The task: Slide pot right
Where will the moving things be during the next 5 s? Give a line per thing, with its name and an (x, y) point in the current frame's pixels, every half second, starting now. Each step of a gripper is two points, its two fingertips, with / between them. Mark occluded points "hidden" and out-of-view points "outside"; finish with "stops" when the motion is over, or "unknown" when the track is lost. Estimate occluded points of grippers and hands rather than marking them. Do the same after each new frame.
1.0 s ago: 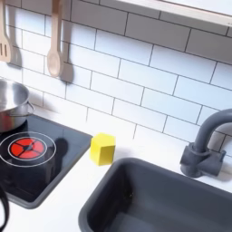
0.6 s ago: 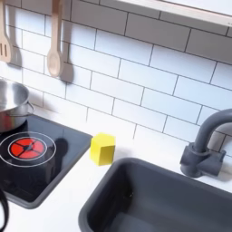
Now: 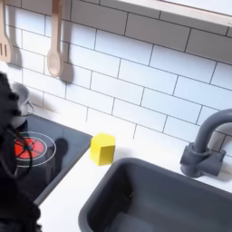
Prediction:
gripper: outside outside/(24, 214) outside/(33, 176) outside/(33, 146) outside/(33, 124) outside/(26, 106) outside/(19, 95) outside/(18, 92) outside/(12, 92) outside/(12, 94) outside/(12, 101)

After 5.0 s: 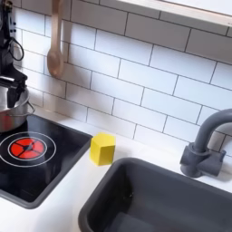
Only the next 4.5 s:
silver metal pot: (10, 105) (10, 105) (10, 105) (14, 108) (17, 113) (22, 119) (27, 127) (33, 135) (39, 144) (40, 145)
gripper: outside/(12, 101) outside/(12, 107) outside/(13, 111) outside/(14, 120) outside/(22, 123) (4, 121)/(29, 129) (14, 127)/(39, 136) (23, 136)/(48, 145) (30, 143)/(55, 154) (31, 136)/(57, 148)

